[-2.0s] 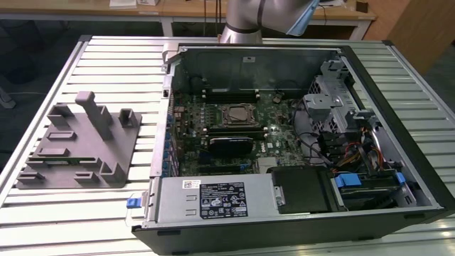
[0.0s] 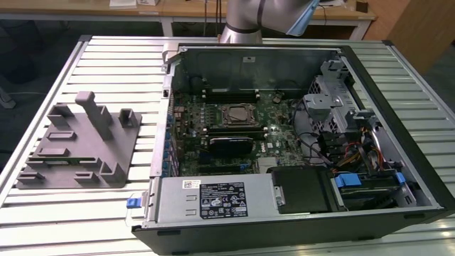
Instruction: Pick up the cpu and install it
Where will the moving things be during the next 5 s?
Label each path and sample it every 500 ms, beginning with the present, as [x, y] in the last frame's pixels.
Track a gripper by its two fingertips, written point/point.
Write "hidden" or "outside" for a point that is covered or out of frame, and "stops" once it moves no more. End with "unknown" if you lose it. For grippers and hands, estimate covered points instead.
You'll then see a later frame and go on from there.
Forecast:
gripper: outside outside outside outside outside outside outside outside outside [230, 11]/[229, 11] [229, 17]/[229, 17]

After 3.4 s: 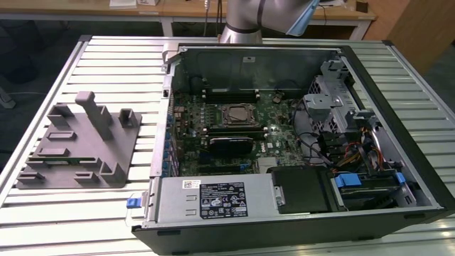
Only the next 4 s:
gripper: outside outside [230, 10]/[229, 10] [229, 16]/[229, 16] [229, 21]/[229, 21] [229, 27]/[229, 27] [229, 32]/[228, 32] [228, 37]/[228, 37] [228, 42]/[228, 42]

